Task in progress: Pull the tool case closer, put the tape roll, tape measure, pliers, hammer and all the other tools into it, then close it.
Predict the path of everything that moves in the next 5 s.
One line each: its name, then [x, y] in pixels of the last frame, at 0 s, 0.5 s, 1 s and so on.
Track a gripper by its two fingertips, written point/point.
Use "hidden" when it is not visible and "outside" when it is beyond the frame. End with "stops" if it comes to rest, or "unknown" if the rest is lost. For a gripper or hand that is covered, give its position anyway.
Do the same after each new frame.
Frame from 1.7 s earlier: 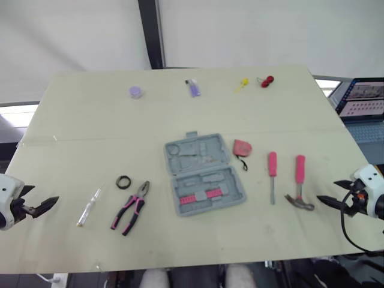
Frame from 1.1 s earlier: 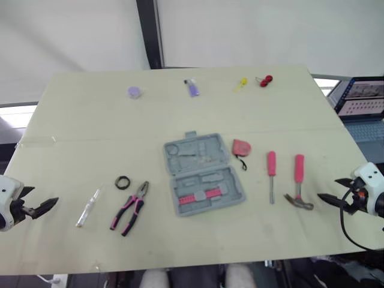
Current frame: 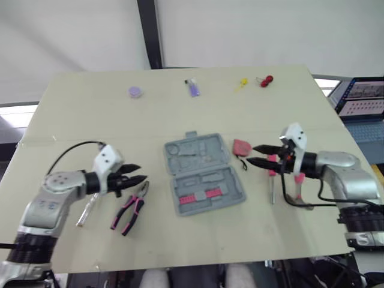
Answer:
grey tool case: [204, 175] [204, 175] [204, 175] [204, 185] [202, 209] [202, 223] [203, 230] [204, 234] stops
left gripper: [141, 167]/[148, 176] [154, 170]/[158, 177] [168, 173]/[168, 177] [174, 184]/[173, 186] [170, 206]/[168, 208] [169, 218]/[167, 219] [169, 224]/[167, 226] [168, 229]/[166, 232] stops
right gripper: [252, 148]/[246, 160] [243, 155]/[239, 162] [234, 161]/[233, 165] [230, 175]/[229, 177] [231, 200]/[230, 202] [232, 215]/[232, 217] [234, 223]/[233, 225] [234, 226]/[233, 227] [234, 226]/[234, 227] [235, 226]/[235, 227] [238, 225]/[237, 227]

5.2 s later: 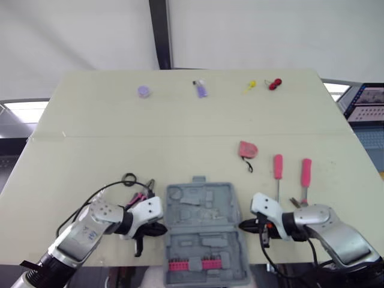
left gripper: [167, 229]/[166, 231] [163, 222]/[162, 224] [124, 204]/[131, 209] [65, 183]/[86, 192] [52, 183]/[76, 189] [95, 166]/[112, 178] [121, 168]/[128, 191] [118, 175]/[121, 189] [119, 180]/[120, 189] [121, 184]/[121, 190] [123, 184]/[123, 189]
right gripper: [239, 224]/[239, 226] [245, 217]/[245, 219] [286, 200]/[279, 205] [347, 182]/[327, 190] [357, 184]/[336, 189] [317, 163]/[301, 175] [223, 158]/[217, 187] [203, 171]/[198, 201] stops

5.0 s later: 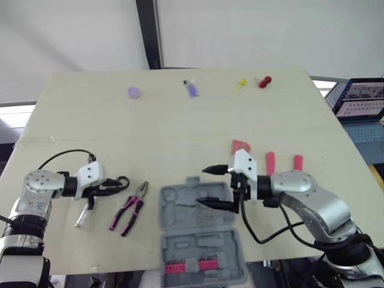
black tape roll: [122, 183] [122, 183] [122, 183] [124, 179] [139, 170] [170, 193] [170, 196] [172, 194] stops
left gripper: [123, 184]/[123, 189] [122, 184]/[122, 189] [124, 184]/[123, 190] [127, 182]/[126, 185] [143, 174]/[142, 176] [172, 195]/[170, 199] [172, 198]/[170, 201] [173, 196]/[171, 199] [174, 194]/[172, 198] stops
right gripper: [202, 171]/[196, 200] [202, 172]/[196, 200] [203, 170]/[197, 199] [207, 164]/[200, 193] [217, 154]/[211, 186] [232, 160]/[226, 193] [230, 163]/[221, 195] stops

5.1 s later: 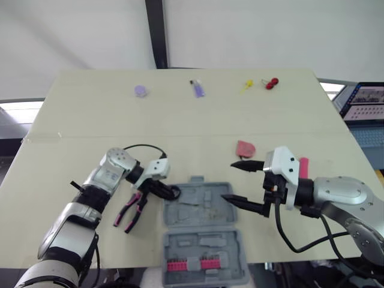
left gripper: [175, 194]/[173, 197] [177, 193]/[174, 196] [178, 192]/[175, 195] [180, 191]/[177, 194] [183, 186]/[182, 193] [180, 190]/[180, 198] [179, 189]/[179, 199] [177, 185]/[176, 194] [122, 173]/[131, 181] [34, 187]/[59, 194] [21, 196]/[50, 199]
right gripper: [230, 165]/[220, 196] [230, 166]/[220, 196] [229, 166]/[220, 197] [229, 167]/[220, 197] [229, 166]/[219, 197] [229, 166]/[220, 196] [229, 166]/[220, 196] [234, 165]/[224, 194] [285, 166]/[269, 184] [353, 181]/[328, 186] [360, 179]/[334, 180]

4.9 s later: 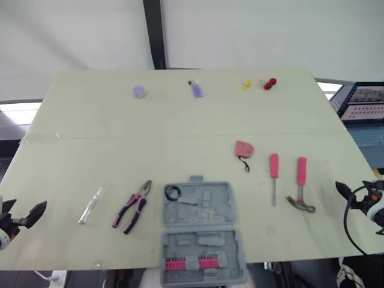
pink tape measure: [244, 149] [244, 149] [250, 151] [247, 150] [245, 149] [245, 153] [246, 161] [246, 169] [248, 184] [252, 206] [256, 221]
left gripper: [17, 199]/[47, 201] [47, 178]/[73, 184] [140, 163]/[152, 184] [179, 161]/[188, 185] [203, 159]/[211, 186] [204, 162]/[211, 188] [203, 167]/[208, 194] [201, 172]/[204, 200] [203, 183]/[202, 212] [208, 195]/[202, 225] [208, 198]/[201, 228]
right gripper: [362, 181]/[335, 182] [347, 167]/[323, 170] [313, 164]/[292, 170] [274, 165]/[261, 170] [246, 163]/[240, 166] [241, 162]/[239, 165] [245, 172]/[243, 175] [249, 182]/[246, 184] [251, 198]/[249, 200] [257, 223]/[255, 225] [258, 237]/[256, 239]

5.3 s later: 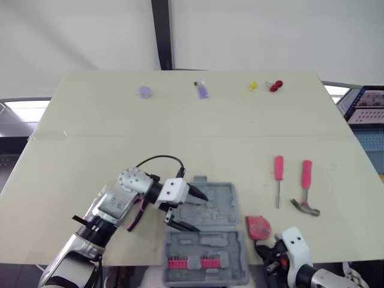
pink tape measure: [259, 228] [259, 228] [259, 228] [259, 228] [259, 228] [259, 228] [269, 223] [248, 205] [225, 189] [226, 192] [222, 193]
left gripper: [208, 200]/[200, 231] [209, 201]/[201, 232] [209, 202]/[199, 233] [205, 201]/[196, 232] [202, 200]/[194, 232] [202, 200]/[194, 231] [202, 197]/[196, 229] [193, 188]/[195, 219] [186, 180]/[194, 209] stops
right gripper: [257, 245]/[255, 247] [268, 237]/[264, 254] [268, 215]/[270, 247] [256, 212]/[261, 243] [252, 214]/[256, 245] [252, 214]/[256, 244] [263, 210]/[266, 237] [245, 195]/[246, 217] [225, 180]/[223, 199] [224, 183]/[223, 201] [222, 184]/[221, 203]

